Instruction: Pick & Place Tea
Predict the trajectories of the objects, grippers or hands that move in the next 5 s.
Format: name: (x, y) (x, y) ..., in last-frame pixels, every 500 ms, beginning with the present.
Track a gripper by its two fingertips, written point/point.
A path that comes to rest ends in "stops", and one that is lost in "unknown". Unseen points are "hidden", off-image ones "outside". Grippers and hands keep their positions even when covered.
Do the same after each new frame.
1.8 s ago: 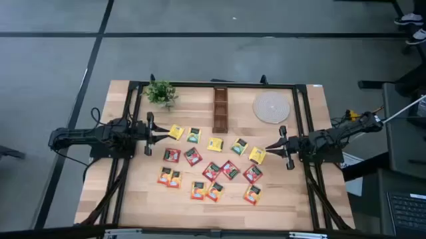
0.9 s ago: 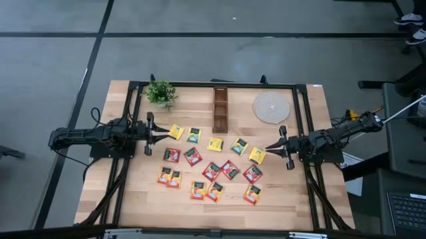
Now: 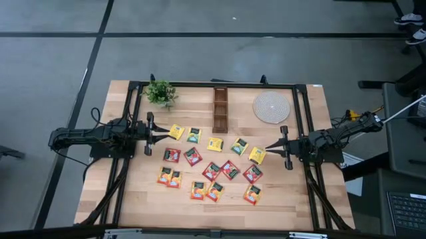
robot's left gripper: (171, 132)/(170, 136) (171, 132)/(170, 136) (170, 132)/(170, 135) (163, 117)/(161, 119) (146, 98)/(144, 100) (142, 100)/(141, 101) (144, 98)/(144, 98) (164, 104)/(164, 104) (173, 112)/(173, 112) (181, 120)/(181, 120) (181, 120)/(181, 120)
robot's right gripper: (266, 150)/(265, 148) (268, 155)/(267, 153) (276, 146)/(276, 144) (294, 129)/(293, 126) (296, 117)/(295, 115) (298, 115)/(297, 114) (296, 109)/(296, 109) (280, 114)/(280, 113) (263, 122)/(263, 122) (250, 133)/(250, 132) (249, 132)/(249, 131)

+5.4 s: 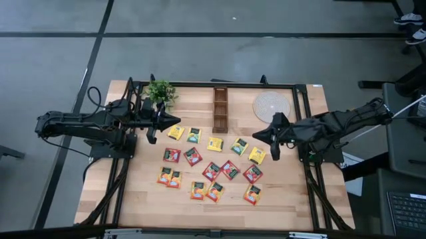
robot's left gripper: (181, 120)/(181, 120) (181, 120)/(181, 120) (186, 122)/(186, 123) (201, 134)/(201, 134) (215, 139)/(215, 139) (221, 143)/(220, 143) (223, 142)/(223, 142) stops
robot's right gripper: (253, 137)/(253, 137) (246, 151)/(246, 151) (260, 150)/(261, 150) (270, 150)/(270, 150) (271, 150)/(271, 150) (267, 153)/(267, 152) (267, 150)/(267, 150) (263, 152)/(263, 152) (264, 153)/(264, 153) (264, 156)/(264, 156) (264, 157)/(264, 157)

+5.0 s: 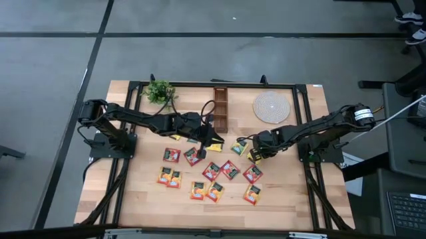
robot's left gripper: (224, 141)/(224, 143) (223, 138)/(223, 141) (223, 138)/(223, 141) (223, 138)/(223, 141) (223, 138)/(223, 141) (223, 138)/(223, 141) (223, 140)/(223, 143) (225, 148)/(226, 154) (230, 151)/(233, 156) (233, 157)/(237, 160) (234, 154)/(238, 157)

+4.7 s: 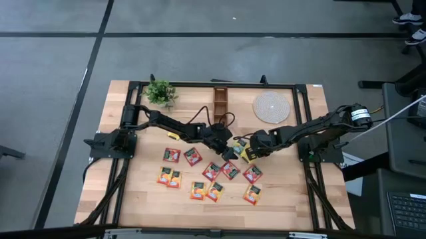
robot's left gripper: (234, 154)/(238, 158) (233, 154)/(238, 157) (234, 156)/(238, 160) (237, 162)/(236, 171) (239, 154)/(237, 164) (240, 154)/(237, 164) (242, 150)/(239, 159) (246, 151)/(243, 160) (244, 152)/(241, 158) (241, 154)/(239, 158) (238, 157)/(238, 157)

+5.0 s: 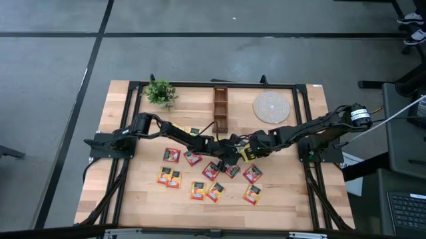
robot's left gripper: (238, 157)/(238, 157) (241, 155)/(241, 155) (240, 151)/(240, 151) (239, 144)/(238, 145) (240, 146)/(239, 147) (239, 146)/(239, 147) (239, 150)/(239, 151) (237, 146)/(237, 151) (238, 144)/(238, 152) (239, 145)/(239, 152) (235, 147)/(236, 154)

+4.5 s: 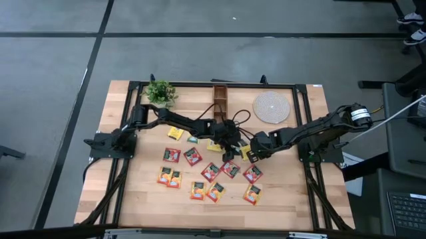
robot's left gripper: (239, 145)/(239, 152) (235, 147)/(236, 154) (230, 157)/(231, 165) (227, 162)/(228, 169) (231, 156)/(233, 161) (233, 153)/(236, 158) (233, 156)/(237, 160) (232, 155)/(237, 159) (233, 152)/(237, 156) (234, 151)/(238, 155) (236, 156)/(240, 161)

